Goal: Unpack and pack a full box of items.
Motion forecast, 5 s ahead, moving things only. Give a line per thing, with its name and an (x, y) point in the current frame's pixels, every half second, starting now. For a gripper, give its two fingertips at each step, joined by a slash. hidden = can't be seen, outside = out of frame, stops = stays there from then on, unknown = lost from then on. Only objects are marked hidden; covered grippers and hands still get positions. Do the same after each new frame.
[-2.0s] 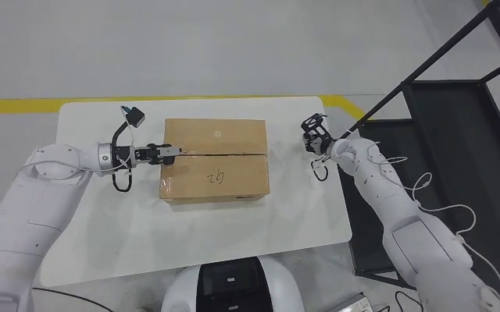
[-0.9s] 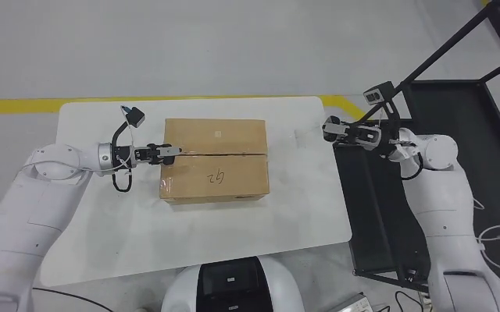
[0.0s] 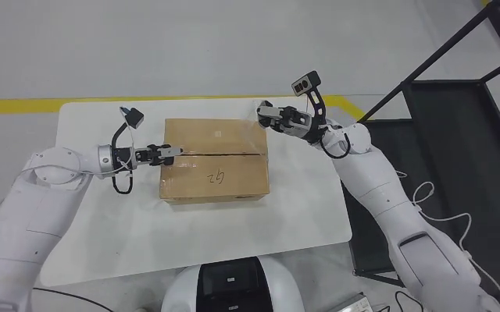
clear packing tape strip: (253, 133) (244, 136) (235, 139) (226, 141) (219, 146) (216, 148) (213, 150) (212, 152) stops
robot's left gripper: (173, 155)/(180, 151) (176, 156)/(184, 150) (176, 156)/(184, 150) (175, 156)/(183, 150) (174, 156)/(181, 150) (170, 157)/(176, 151) (168, 157)/(174, 151) (167, 157)/(173, 152) (163, 156)/(168, 151) (162, 155)/(165, 151) (157, 158)/(158, 154)
robot's right gripper: (257, 110)/(257, 110) (247, 110)/(247, 110) (246, 106)/(246, 106) (213, 128)/(213, 128) (199, 140)/(199, 140) (191, 139)/(191, 139) (189, 144)/(189, 144) (187, 146)/(187, 146) (184, 149)/(185, 149) (183, 141)/(189, 144) (178, 136)/(179, 134)

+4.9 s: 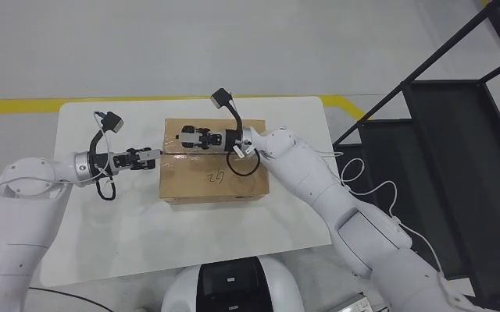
robot's left gripper: (158, 157)/(160, 153) (160, 161)/(162, 157) (164, 144)/(161, 145) (198, 150)/(198, 151) (198, 148)/(199, 144) (188, 150)/(187, 144) (186, 142)/(188, 131) (183, 145)/(182, 135) (173, 145)/(173, 135) (163, 146)/(166, 135) (160, 149)/(163, 136)
robot's right gripper: (179, 137)/(181, 136) (167, 131)/(164, 129) (191, 136)/(191, 133) (224, 144)/(227, 144) (220, 140)/(226, 144) (210, 146)/(217, 148) (201, 157)/(209, 156) (218, 128)/(220, 133) (262, 132)/(255, 139) (271, 130)/(258, 138) (258, 142)/(251, 150)

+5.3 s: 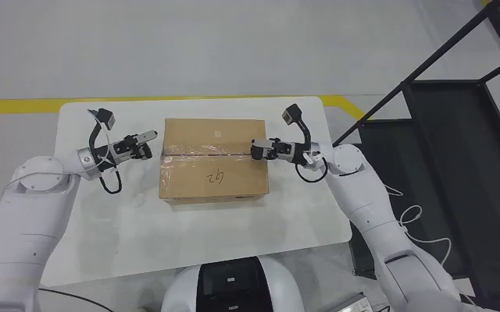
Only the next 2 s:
robot's left gripper: (153, 147)/(155, 133) (131, 142)/(125, 127) stops
robot's right gripper: (255, 141)/(252, 150) (236, 144)/(241, 151) (222, 142)/(229, 149) (258, 141)/(256, 152) (293, 113)/(277, 123)

